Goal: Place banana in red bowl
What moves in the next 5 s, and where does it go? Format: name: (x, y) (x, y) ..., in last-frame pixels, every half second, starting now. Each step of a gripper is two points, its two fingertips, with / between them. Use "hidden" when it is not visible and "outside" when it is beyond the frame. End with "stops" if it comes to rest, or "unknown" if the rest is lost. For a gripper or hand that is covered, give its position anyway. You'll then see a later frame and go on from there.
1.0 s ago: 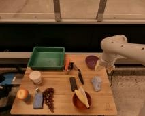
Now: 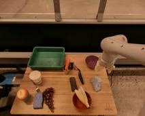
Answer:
robot's right gripper: (97, 70)/(111, 72) (97, 70)/(111, 71) (87, 73)/(100, 72) (86, 82)/(99, 79) (85, 84)/(98, 81) (79, 91)/(92, 86) (78, 96)/(90, 91) (77, 99)/(88, 94) (79, 101)/(88, 97) (83, 99)/(84, 99) (84, 97)/(85, 97)

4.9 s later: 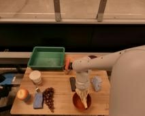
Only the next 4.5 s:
half-peeled banana: (83, 97) (88, 86) (90, 79) (89, 79) (89, 80) (86, 87) (84, 93) (83, 98) (83, 99) (83, 99)
robot's right gripper: (84, 98)/(85, 98) (88, 89)/(89, 89) (92, 73)/(93, 73) (93, 71)/(94, 71) (88, 80)/(89, 79) (85, 89)/(86, 89) (82, 96)/(86, 96) (77, 99)/(90, 97) (77, 100)/(90, 97) (80, 94)/(93, 92)

